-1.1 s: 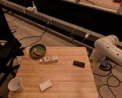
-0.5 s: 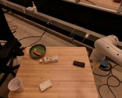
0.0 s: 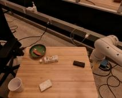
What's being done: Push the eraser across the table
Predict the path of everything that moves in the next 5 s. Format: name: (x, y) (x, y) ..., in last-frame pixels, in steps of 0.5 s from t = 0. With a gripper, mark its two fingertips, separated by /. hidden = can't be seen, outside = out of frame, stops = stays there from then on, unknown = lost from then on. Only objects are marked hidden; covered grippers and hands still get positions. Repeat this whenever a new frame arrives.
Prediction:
black rectangular eraser: (79, 64) (79, 64) (79, 64) (79, 64) (79, 64) (79, 64) (79, 64) (79, 64) (79, 64) (76, 64) (70, 63)
robot's right gripper: (94, 69)/(91, 58) (94, 69)/(91, 58) (93, 66)/(92, 62) (91, 64)/(91, 63) (90, 66)/(90, 65) (90, 66)/(90, 65) (90, 66)/(89, 65) (88, 66)/(88, 66) (87, 67)/(87, 66) (83, 66)/(83, 65) (77, 66)/(77, 65)

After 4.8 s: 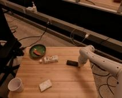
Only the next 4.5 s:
black rectangular eraser: (72, 63) (66, 63) (64, 62) (63, 62) (62, 61) (62, 61) (62, 61) (62, 61) (60, 62) (59, 61)
robot's right gripper: (79, 66)/(79, 65) (73, 67)/(72, 66) (64, 68)/(64, 67) (58, 66)/(57, 66) (65, 67)/(65, 67) (73, 64)/(73, 63) (71, 62)/(70, 61) (66, 63)/(66, 63) (62, 64)/(61, 64) (58, 64)/(58, 63)

